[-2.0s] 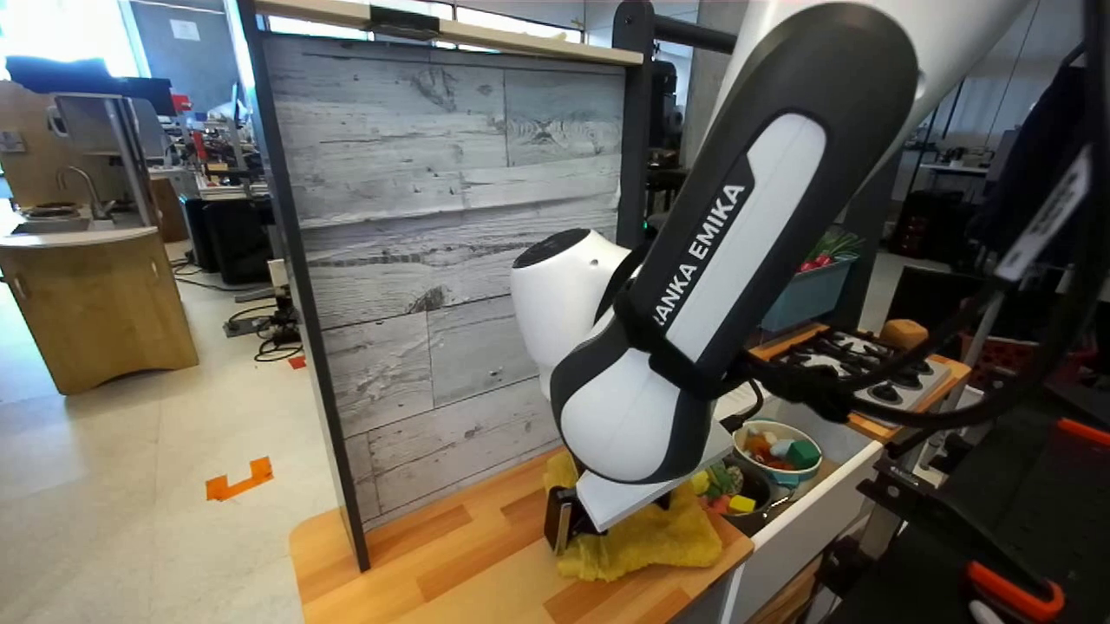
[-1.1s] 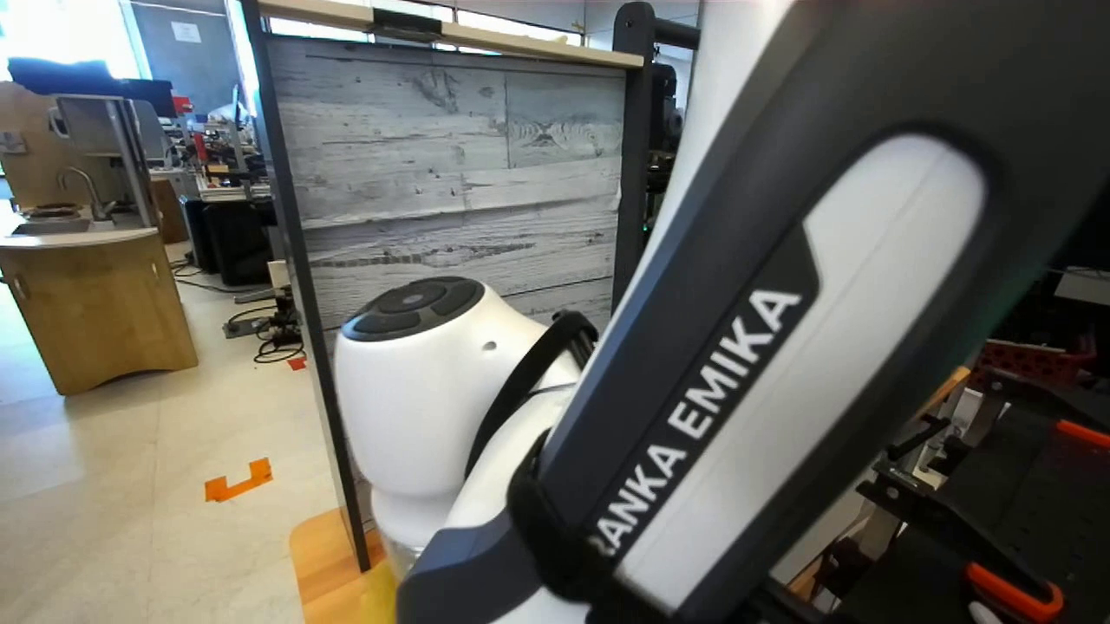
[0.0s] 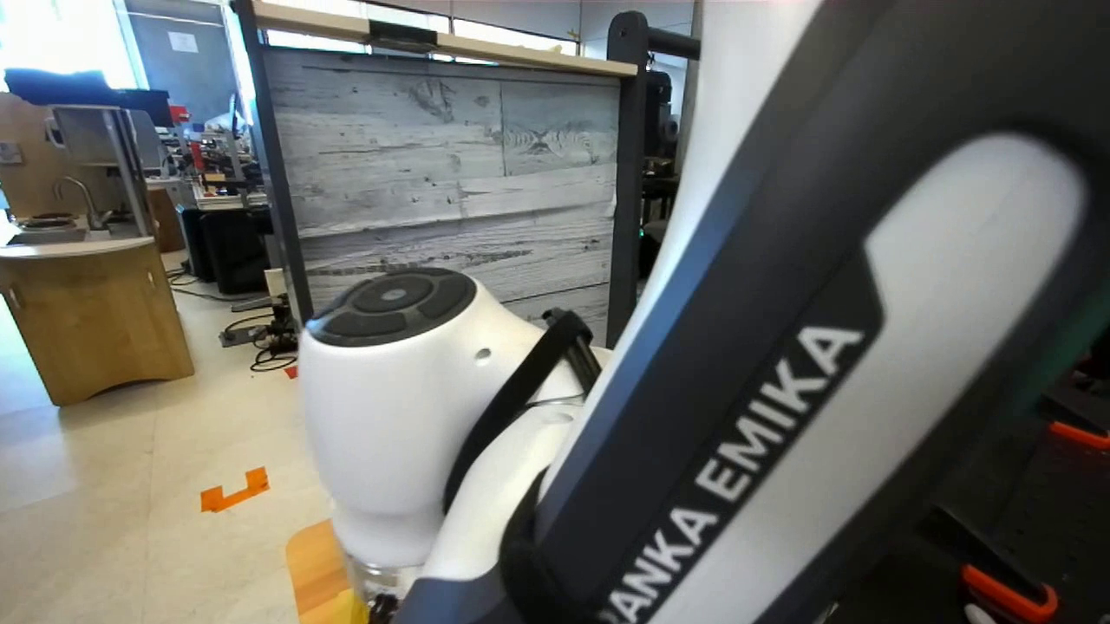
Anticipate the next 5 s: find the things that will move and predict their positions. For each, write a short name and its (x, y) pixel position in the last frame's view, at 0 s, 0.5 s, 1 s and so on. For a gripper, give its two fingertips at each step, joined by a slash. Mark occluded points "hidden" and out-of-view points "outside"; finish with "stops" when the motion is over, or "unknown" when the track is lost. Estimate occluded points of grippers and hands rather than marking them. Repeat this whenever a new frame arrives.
yellow cloth: (434, 621) (536, 577) hidden hidden (593, 577) (607, 586) hidden (601, 514) (492, 561) (517, 549) (564, 529)
gripper: (494, 612)/outside (590, 584)/outside (611, 580)/outside outside (643, 607)/outside (622, 620)/outside (569, 616)/outside (658, 504)/(588, 520) (530, 555)/(443, 581) (644, 487)/(576, 504) (594, 523)/(518, 544)

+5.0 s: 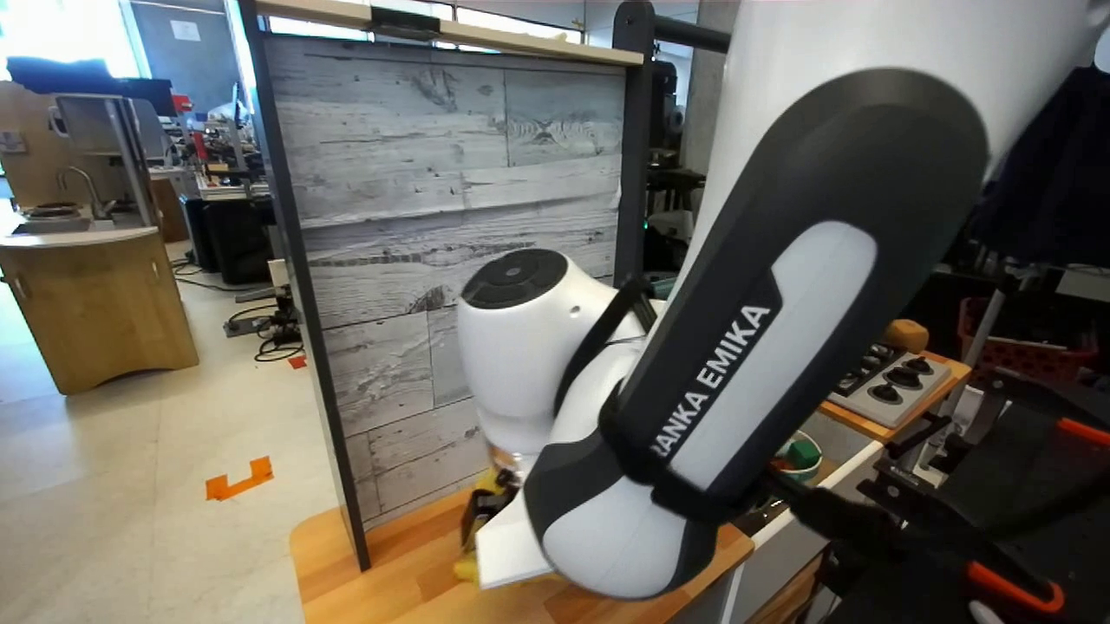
yellow cloth: (564, 529) hidden (525, 595) (523, 597) (518, 601) (514, 605) (509, 578) (608, 520) (568, 523) (605, 496) (544, 532)
gripper: (594, 523)/(518, 544) (570, 579)/(484, 604) (644, 545)/(567, 569) outside (606, 605)/(516, 619) (588, 603)/(495, 612) (564, 587)/(474, 591) (677, 510)/(605, 507) (575, 532)/(496, 525) (661, 498)/(593, 491) (574, 548)/(492, 550)

